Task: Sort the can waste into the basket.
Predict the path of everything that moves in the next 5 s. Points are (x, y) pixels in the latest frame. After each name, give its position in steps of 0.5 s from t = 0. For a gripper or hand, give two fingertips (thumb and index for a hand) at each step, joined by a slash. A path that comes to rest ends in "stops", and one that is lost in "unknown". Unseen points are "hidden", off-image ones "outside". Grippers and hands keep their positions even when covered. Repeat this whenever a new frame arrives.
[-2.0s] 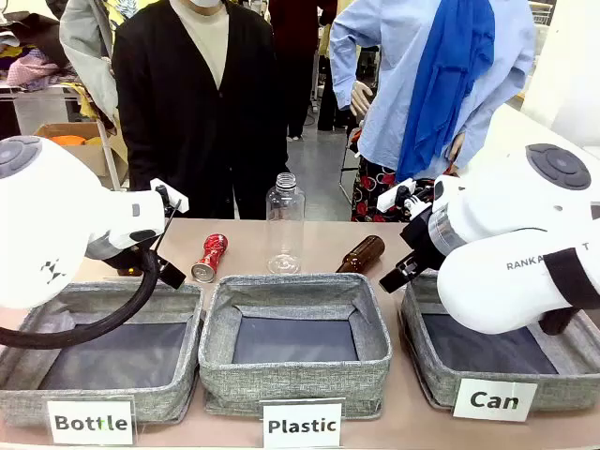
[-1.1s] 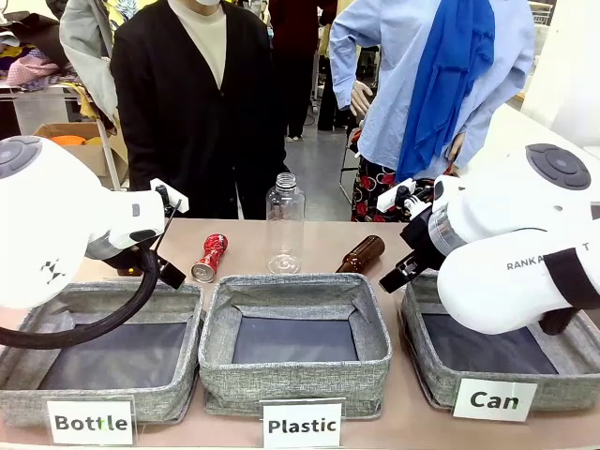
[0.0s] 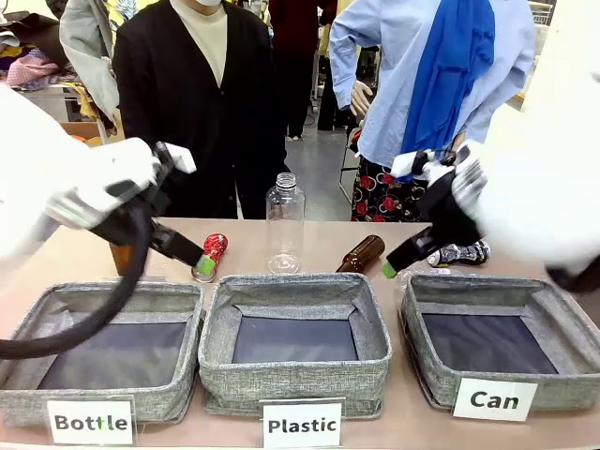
dark brown glass bottle: (357, 260) (357, 260) (357, 260) (357, 260) (357, 260) (357, 260) (357, 260) (347, 251) (299, 210) (250, 169) (203, 229)
hand on the left: outside outside outside outside outside outside outside outside outside (243, 168)/(254, 189) (212, 220)/(196, 240)
hand on the right: outside outside outside outside outside outside outside (336, 244)/(355, 258) (290, 203)/(302, 222) (244, 161)/(249, 186) (231, 157)/(232, 180)
robot's left gripper: (207, 268)/(178, 252) (76, 214)/(73, 206) outside outside outside outside (34, 199)/(15, 214) (156, 225)/(119, 222) (151, 214)/(115, 215) (188, 208)/(151, 210) (177, 191)/(143, 198)
robot's right gripper: (419, 256)/(386, 270) (526, 215)/(518, 189) outside outside outside stops

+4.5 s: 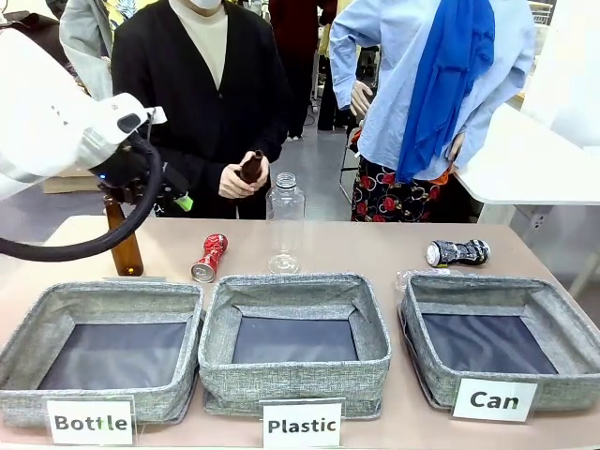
dark brown glass bottle: (250, 169) (203, 229) (157, 290) (155, 308) (153, 325) (152, 343) stops
large clear plastic bottle: (285, 224) (285, 224) (285, 224) (285, 224) (285, 224) (285, 224) (285, 224) (285, 224) (285, 224) (285, 224) (297, 216)
hand on the left: (243, 168)/(254, 189) (212, 220)/(196, 240) (182, 272)/(138, 291) (202, 238)/(172, 255) (223, 205)/(207, 219) (244, 172)/(242, 184) (242, 173)/(242, 186) (244, 178)/(244, 189) (244, 181)/(245, 193) (241, 185)/(245, 199) (242, 188)/(245, 202)
hand on the right: (244, 161)/(249, 186) (231, 157)/(232, 180) (218, 154)/(215, 175) (217, 166)/(211, 184) (215, 178)/(207, 193) (214, 190)/(202, 202) (215, 192)/(203, 205) (219, 194)/(209, 205) (235, 202)/(236, 213) (268, 218)/(294, 232) (277, 221)/(307, 242)
robot's left gripper: (188, 208)/(151, 210) (177, 191)/(143, 198) outside outside outside outside (10, 169)/outside (167, 204)/(136, 211) (184, 217)/(149, 223) (182, 211)/(148, 218) (206, 227)/(173, 233)

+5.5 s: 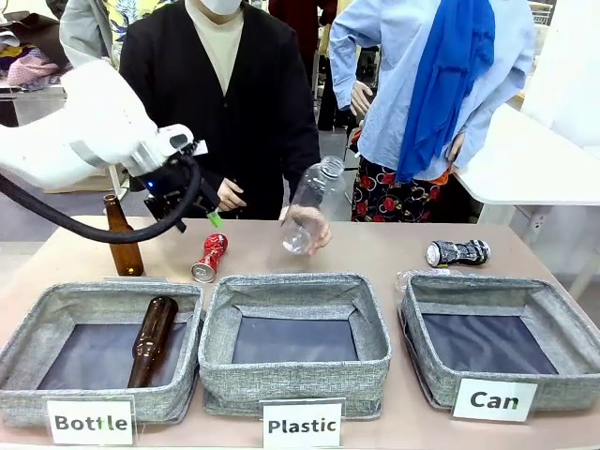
large clear plastic bottle: (312, 206) (320, 298) (289, 340) (294, 340) stops
crushed red can: (210, 258) (210, 258) (210, 258) (210, 258) (210, 258) (210, 258) (210, 258) (209, 257) (184, 259) (129, 263) (73, 267)
hand on the left: (243, 191)/(246, 205) (240, 192)/(242, 206) (238, 192)/(241, 207) (235, 181)/(238, 193) (232, 173)/(235, 182) (232, 174)/(235, 184) (231, 175)/(234, 185) (245, 170)/(246, 181) (257, 171)/(258, 182) (252, 178)/(254, 189) (247, 185)/(249, 196)
hand on the right: (280, 220)/(309, 249) (305, 237)/(319, 262) (306, 232)/(293, 251) outside outside outside outside outside outside outside (352, 213)/(362, 214)
robot's left gripper: (217, 223)/(185, 229) (145, 248)/(134, 243) (99, 271)/(98, 265) (175, 240)/(154, 239) (222, 229)/(193, 230) (233, 240)/(199, 241) (226, 258)/(198, 258) (220, 262)/(206, 262) (217, 262)/(208, 262) (217, 244)/(208, 242) (96, 287)/(97, 281)

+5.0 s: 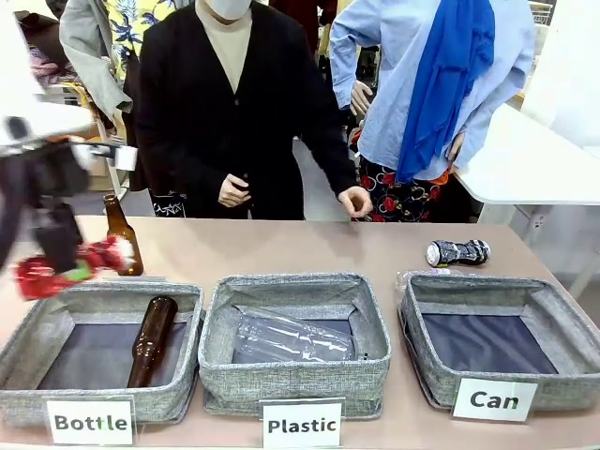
small plastic bottle with blue cap: (435, 281) (435, 281) (420, 273) (348, 253) (308, 303) (295, 315) stops
crushed red can: (73, 267) (3, 253) (40, 251) (134, 251) (90, 254) hidden (67, 266) (247, 239) (403, 246) (460, 252) (481, 255)
hand on the left: (247, 185)/(249, 196) (274, 188)/(276, 199) (284, 189)/(286, 200) (279, 192)/(281, 203) (264, 190)/(268, 202) (250, 186)/(255, 196) (234, 183)/(239, 191) (233, 183)/(238, 191) (238, 183)/(243, 191) outside outside
hand on the right: (352, 213)/(362, 214) (398, 258)/(419, 265) (392, 261)/(406, 265) (326, 238)/(336, 248) (287, 235)/(284, 247) (289, 191)/(293, 199) (303, 219)/(309, 227) (297, 217)/(301, 226) outside outside outside
robot's left gripper: (96, 287)/(97, 281) (1, 278)/(9, 271) (32, 275)/(39, 267) (172, 272)/(175, 263) (8, 290)/(23, 279) outside (43, 292)/(54, 280) (252, 257)/(256, 247) (433, 264)/(433, 254) (469, 269)/(467, 259) (490, 264)/(487, 254)

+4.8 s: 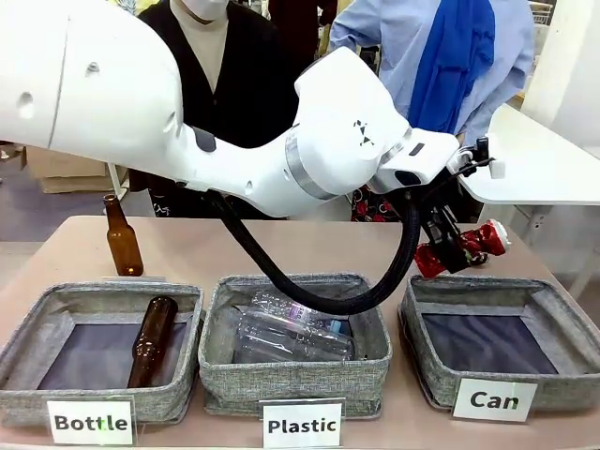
amber glass bottle: (123, 238) (123, 238) (123, 238) (123, 238) (123, 238) (107, 247) (91, 256) (77, 279) (89, 338) (115, 351) (116, 351)
crushed red can: (461, 249) (510, 263) (521, 282) (505, 304) (490, 327) stops
hand on the left: outside outside outside outside outside outside outside (97, 259)/(60, 272) (91, 309)/(53, 309) (87, 314)/(52, 311) outside
robot's left gripper: (472, 266)/(470, 256) (531, 276)/(525, 266) (538, 277)/(532, 267) (545, 288)/(524, 253) (550, 289)/(527, 253) (548, 289)/(524, 253) (513, 297)/(494, 260) (408, 294)/(390, 258) (364, 294)/(348, 259) (365, 285)/(349, 256) (277, 237)/(265, 246)
robot's right gripper: outside outside outside outside outside outside outside (558, 285)/(559, 241) (558, 285)/(559, 237) (573, 283)/(575, 232) (511, 252)/(515, 198)

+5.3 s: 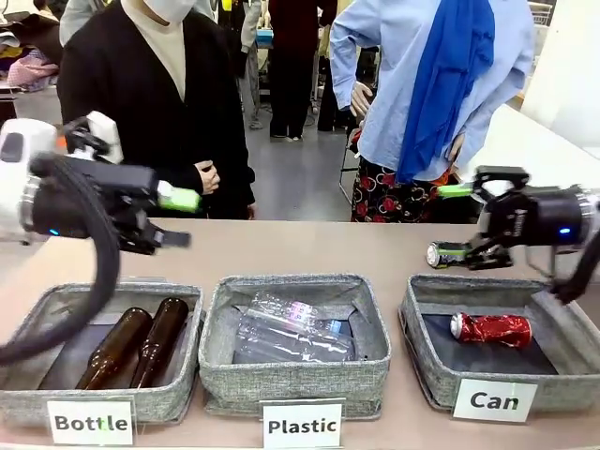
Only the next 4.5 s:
hand on the left: (212, 163)/(216, 172) (221, 162)/(224, 172) (223, 162)/(226, 171) (235, 161)/(237, 171) stops
hand on the right: (249, 218)/(252, 226) (260, 217)/(262, 225) (260, 217)/(263, 225) (271, 219)/(275, 226) (275, 220)/(279, 228) (275, 220)/(279, 228) (273, 220)/(277, 228) stops
robot's left gripper: (196, 208)/(194, 241) (68, 215)/(84, 262) (28, 281)/(53, 321) (38, 263)/(61, 306) stops
robot's right gripper: (437, 248)/(441, 193) (425, 278)/(423, 223) (523, 277)/(524, 217) (503, 282)/(502, 223) (504, 282)/(502, 223) (487, 289)/(467, 239) (527, 250)/(488, 216) (562, 244)/(517, 213) (567, 234)/(515, 216) (529, 205)/(486, 206)

